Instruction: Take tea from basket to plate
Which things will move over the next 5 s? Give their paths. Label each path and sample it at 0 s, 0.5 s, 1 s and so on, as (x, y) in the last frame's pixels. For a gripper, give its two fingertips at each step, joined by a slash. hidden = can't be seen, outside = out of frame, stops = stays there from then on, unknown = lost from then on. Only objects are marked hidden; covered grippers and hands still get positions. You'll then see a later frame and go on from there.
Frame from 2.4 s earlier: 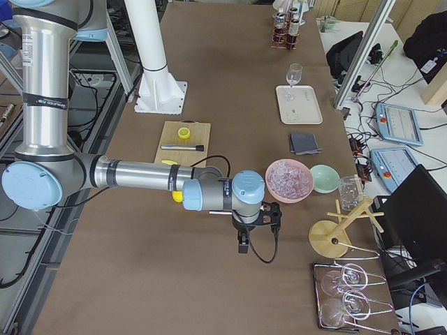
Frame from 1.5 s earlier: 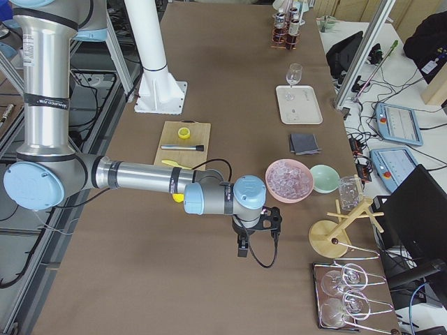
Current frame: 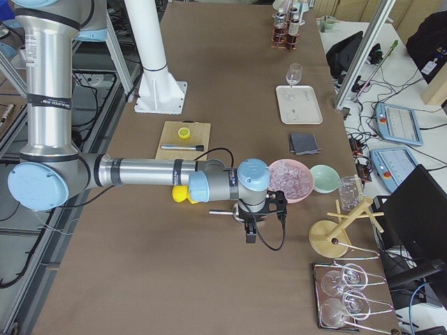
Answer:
copper wire basket: (286, 32) (286, 32) (286, 32) (286, 32) (286, 32) (286, 32) (286, 32) (286, 32) (286, 26) (278, 28) (267, 36)
tea bottle with white cap: (293, 32) (293, 32) (293, 32) (293, 32) (293, 32) (293, 32) (293, 32) (293, 32) (294, 27) (288, 29) (278, 36)
tea bottle with white cap: (279, 27) (279, 27) (279, 27) (279, 27) (279, 27) (279, 27) (279, 27) (279, 27) (279, 21) (272, 23) (260, 30)
tea bottle with white cap: (292, 21) (292, 21) (292, 21) (292, 21) (292, 21) (292, 21) (292, 21) (292, 21) (292, 16) (284, 17) (273, 23)
robot's right gripper: (249, 214)/(250, 239) (252, 209)/(255, 232) (256, 191)/(261, 214) (261, 169)/(268, 190) (264, 153)/(272, 173) (262, 145)/(273, 163) (264, 140)/(275, 156) stops

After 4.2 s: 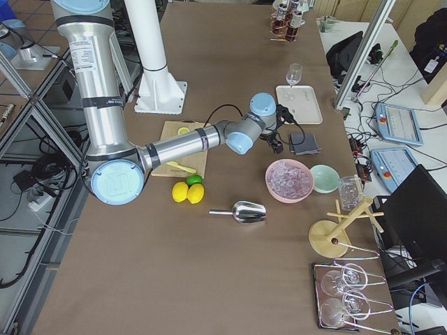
copper wire basket: (286, 24) (275, 31) (264, 38) (255, 51) (248, 63) (245, 71) (242, 80) (237, 84) stops
tea bottle with white cap: (294, 24) (284, 31) (275, 39) (266, 52) (259, 64) (255, 74) (251, 83) (246, 88) stops
tea bottle with white cap: (279, 18) (268, 25) (257, 33) (248, 45) (241, 56) (238, 66) (235, 75) (230, 78) stops
tea bottle with white cap: (292, 13) (280, 19) (269, 25) (262, 36) (256, 47) (254, 56) (252, 66) (247, 71) stops
robot's left gripper: outside outside (263, 0)/outside (254, 11)/(258, 11) (247, 26)/(251, 27) (240, 41)/(244, 41) (239, 45)/(243, 46) (242, 51)/(246, 52) stops
robot's right gripper: (263, 138)/(276, 151) (262, 138)/(276, 152) (262, 139)/(275, 153) (261, 141)/(274, 154) (261, 141)/(274, 154) (261, 140)/(274, 154) (260, 141)/(274, 155) (261, 141)/(274, 155) (264, 138)/(278, 152) (265, 128)/(279, 141) (262, 108)/(276, 121)

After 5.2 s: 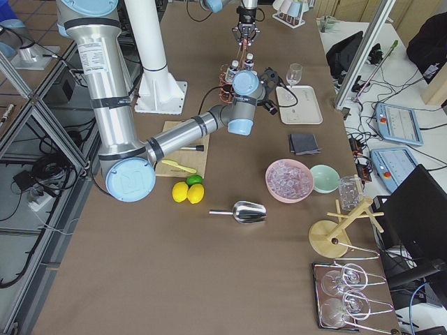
robot's right gripper: (259, 96)/(272, 110) (253, 77)/(266, 90) (244, 69)/(256, 81) (243, 69)/(254, 81) (247, 73)/(258, 84) (249, 71)/(259, 81) (247, 71)/(255, 80) (247, 72)/(253, 79) (247, 72)/(253, 79) stops

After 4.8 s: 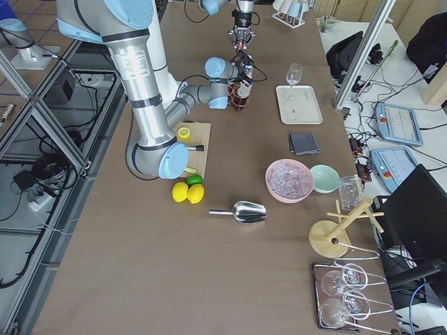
copper wire basket: (235, 87) (238, 87) (241, 87) (244, 78) (248, 68) (252, 58) (261, 46) (270, 34) (280, 22) (286, 23) (290, 24)
tea bottle with white cap: (244, 89) (249, 84) (254, 78) (267, 81) (282, 85) (296, 90) (299, 92) (301, 94) (302, 96) (301, 98) (299, 100)
tea bottle with white cap: (228, 81) (231, 81) (234, 80) (238, 73) (243, 65) (247, 57) (256, 45) (264, 32) (273, 19) (280, 18) (285, 18)
tea bottle with white cap: hidden hidden hidden hidden hidden hidden hidden hidden (287, 14) (293, 14) (298, 14)
robot's left gripper: (236, 55)/(240, 55) (236, 55)/(240, 55) (237, 55)/(241, 55) (237, 55)/(241, 55) (241, 50)/(245, 50) (252, 29)/(256, 29) (263, 12)/(267, 12) (273, 2)/(277, 2) outside outside outside
robot's right gripper: (247, 76)/(251, 81) (249, 72)/(253, 77) (256, 65)/(260, 69) (268, 54)/(273, 59) (280, 60)/(284, 65) (300, 69)/(305, 74) (315, 71)/(319, 76) (310, 74)/(313, 78) (306, 78)/(309, 82) (303, 81)/(307, 85) (302, 83)/(305, 87)

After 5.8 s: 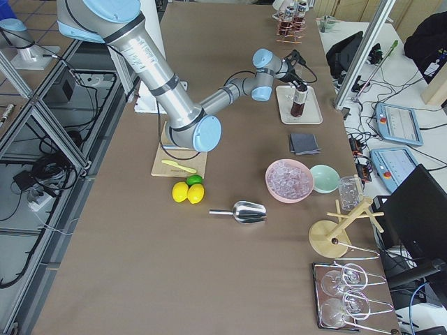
copper wire basket: (291, 27) (290, 28) (289, 30) (289, 33) stops
tea bottle with white cap: (286, 21) (285, 23) (285, 24) (284, 28) (284, 32) stops
tea bottle with white cap: (299, 17) (298, 19) (298, 22) (297, 25) (296, 29) stops
robot's right gripper: (302, 83)/(305, 87) (298, 77)/(306, 89) (300, 76)/(308, 88) (298, 93)/(308, 107) (288, 127)/(296, 143) (282, 159)/(286, 178) (277, 181)/(277, 200) (270, 195)/(270, 216) (262, 206)/(262, 229) (256, 216)/(256, 239) (256, 214)/(256, 237)

